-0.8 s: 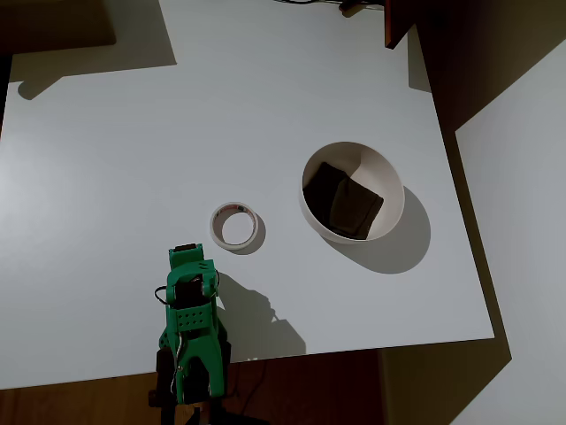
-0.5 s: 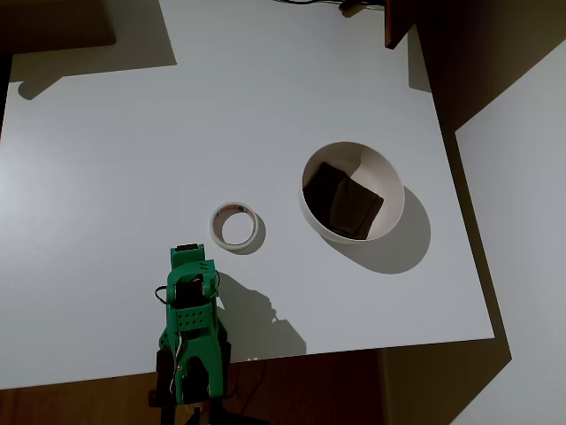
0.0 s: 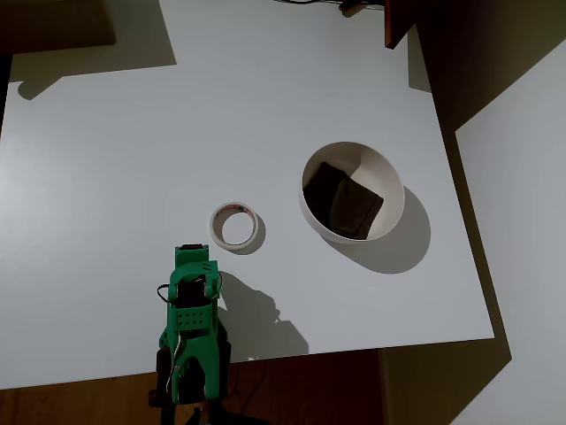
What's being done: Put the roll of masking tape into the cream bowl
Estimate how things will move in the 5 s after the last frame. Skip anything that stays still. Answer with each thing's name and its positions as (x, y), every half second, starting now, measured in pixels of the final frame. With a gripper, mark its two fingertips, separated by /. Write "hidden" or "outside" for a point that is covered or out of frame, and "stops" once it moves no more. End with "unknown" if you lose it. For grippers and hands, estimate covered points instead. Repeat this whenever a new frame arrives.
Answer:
roll of masking tape: (234, 226) (234, 226) (234, 226) (234, 226) (234, 226) (234, 226) (234, 225) (236, 218) (238, 206) (241, 194) (282, 183)
gripper: (195, 253)/(195, 253) (208, 242)/(208, 242) (223, 239)/(223, 239) (226, 240)/(234, 224) (224, 245)/(233, 228) (221, 247)/(230, 230) (218, 247)/(223, 237) (216, 245)/(218, 241) (218, 241)/(219, 238) (218, 222)/(219, 218) (260, 204)/(263, 201)

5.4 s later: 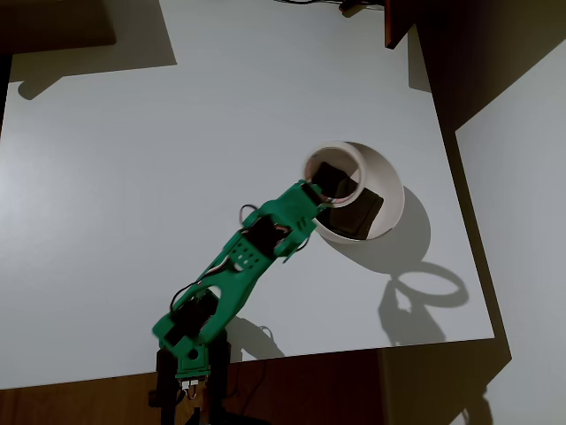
roll of masking tape: (335, 174) (365, 171) (373, 188) (363, 199) stops
gripper: (313, 193)/(316, 190) (352, 184)/(356, 182) (354, 201)/(357, 199) (359, 203)/(375, 195) (361, 200)/(361, 200) (287, 165)/(287, 165) (204, 196)/(204, 196) (190, 214)/(190, 214) (186, 227)/(186, 227) (187, 244)/(187, 244) (190, 254)/(190, 254)

